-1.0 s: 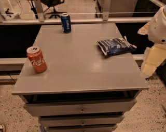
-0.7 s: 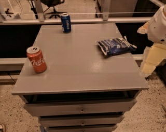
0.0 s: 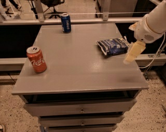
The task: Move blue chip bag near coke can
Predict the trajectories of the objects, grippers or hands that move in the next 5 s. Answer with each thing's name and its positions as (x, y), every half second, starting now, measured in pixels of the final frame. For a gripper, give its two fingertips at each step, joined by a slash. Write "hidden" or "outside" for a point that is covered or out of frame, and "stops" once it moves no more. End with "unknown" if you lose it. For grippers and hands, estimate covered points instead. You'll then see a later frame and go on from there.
blue chip bag: (116, 46) (116, 46) (116, 45) (117, 44) (115, 44) (112, 45) (109, 45) (90, 46) (75, 50) (67, 54) (64, 56)
robot gripper: (126, 62)/(129, 28) (117, 56)/(124, 28) (113, 53)/(118, 33) (111, 49)/(113, 39) (111, 44)/(113, 38) (110, 41)/(111, 37) (107, 41)/(108, 37) (88, 43)/(89, 38) (74, 48)/(74, 42) (65, 53)/(65, 47) (62, 55)/(62, 49)

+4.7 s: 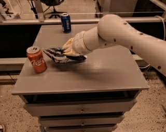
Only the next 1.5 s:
blue chip bag: (65, 55) (63, 56) (62, 57) (62, 57)
robot gripper: (63, 54)/(63, 48) (61, 56)/(61, 50) (59, 58)/(60, 51) (60, 67)/(63, 43)

